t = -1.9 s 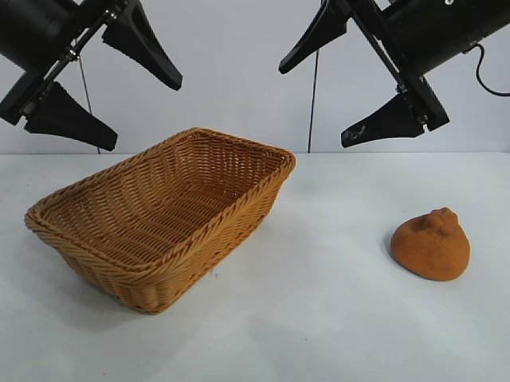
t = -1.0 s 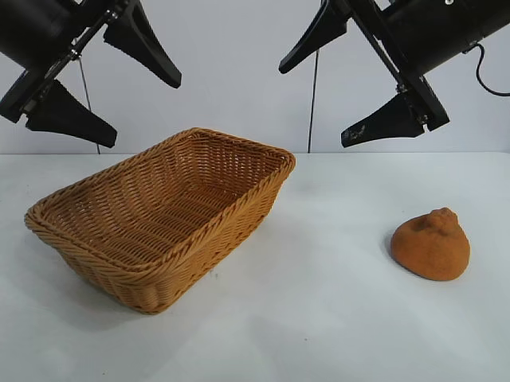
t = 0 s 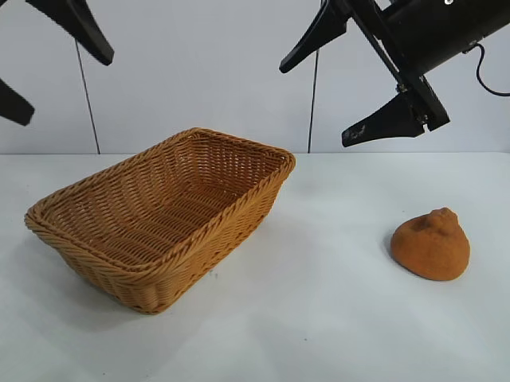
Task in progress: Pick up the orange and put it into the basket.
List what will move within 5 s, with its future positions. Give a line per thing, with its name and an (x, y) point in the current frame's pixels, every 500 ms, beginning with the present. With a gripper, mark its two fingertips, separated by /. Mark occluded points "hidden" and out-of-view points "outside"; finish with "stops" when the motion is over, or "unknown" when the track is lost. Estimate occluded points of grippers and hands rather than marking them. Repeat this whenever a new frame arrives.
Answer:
brown wicker basket: (159, 219) (159, 219) (159, 219) (159, 219) (159, 219) (171, 181) (188, 180) (205, 214) (209, 222) stops
robot's left gripper: (40, 118)/(92, 84) outside/(28, 131) (7, 216)/(66, 171) (49, 277)/(100, 239) (62, 293)/(98, 266) (81, 245)/(88, 240) (77, 190)/(84, 187) (113, 210)/(119, 208) (106, 218)/(137, 211) (69, 158)/(119, 154) outside/(12, 103)

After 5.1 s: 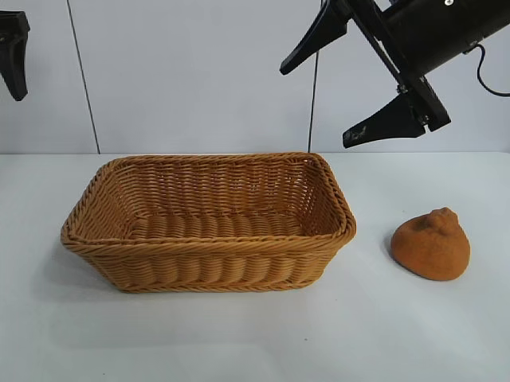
plush orange: (430, 244) (430, 244) (430, 244) (430, 244) (430, 244) (430, 244) (432, 243) (434, 240) (445, 201) (339, 164) (237, 156)
robot's left gripper: outside/(3, 102) outside outside stops
robot's right gripper: (294, 96)/(332, 139) (294, 98)/(332, 141) (294, 98)/(332, 141) (294, 91)/(334, 133) (341, 99)/(390, 125) (430, 114)/(485, 132) (430, 178)/(485, 194) (419, 251)/(470, 266) (445, 215)/(450, 216) (395, 126)/(399, 127) (238, 167)/(242, 169)

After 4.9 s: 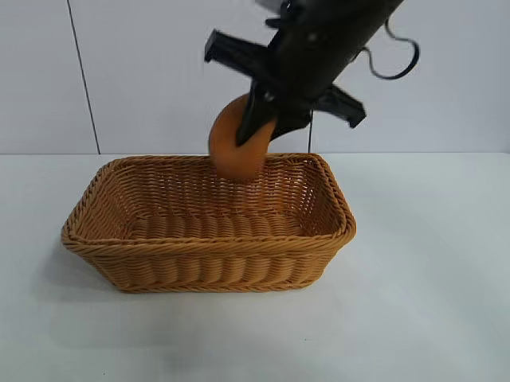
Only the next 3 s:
plush orange: (241, 137) (231, 200) (234, 211) (237, 222) stops
robot's right gripper: (250, 148)/(254, 149) (229, 219)/(243, 222) (246, 142)/(293, 147) (374, 118)/(421, 115) (474, 118)/outside outside outside

